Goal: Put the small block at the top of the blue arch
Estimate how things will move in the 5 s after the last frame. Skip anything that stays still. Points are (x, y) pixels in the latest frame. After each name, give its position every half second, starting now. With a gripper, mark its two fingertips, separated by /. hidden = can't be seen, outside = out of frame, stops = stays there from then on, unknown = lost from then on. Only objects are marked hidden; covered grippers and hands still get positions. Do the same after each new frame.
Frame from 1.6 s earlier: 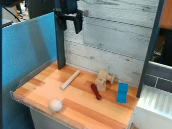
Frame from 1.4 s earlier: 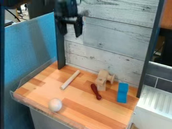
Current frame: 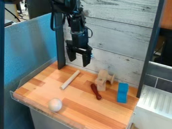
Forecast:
small wooden block with hole: (101, 81) (101, 81) (101, 81) (101, 81) (101, 81) (101, 81) (102, 80) (104, 80) (112, 77) (116, 77) (118, 80)
black robot gripper: (72, 61)/(85, 66) (77, 66)/(90, 71) (83, 72)/(96, 78) (88, 74)/(101, 79) (90, 77)/(104, 82) (92, 81)/(105, 85) (95, 83)/(107, 85) (99, 83)/(110, 86) (106, 81)/(118, 83) (110, 81)/(122, 84) (112, 83)/(123, 86)

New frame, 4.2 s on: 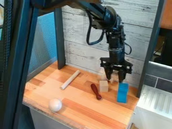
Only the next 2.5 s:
small wooden block with hole: (115, 76) (117, 78) (119, 81) (120, 82) (121, 83) (122, 84)
black robot gripper: (109, 79)/(121, 82) (111, 82)/(122, 85) (112, 84)/(124, 88) (109, 81)/(122, 86) (101, 76)/(116, 81) (95, 71)/(112, 77)

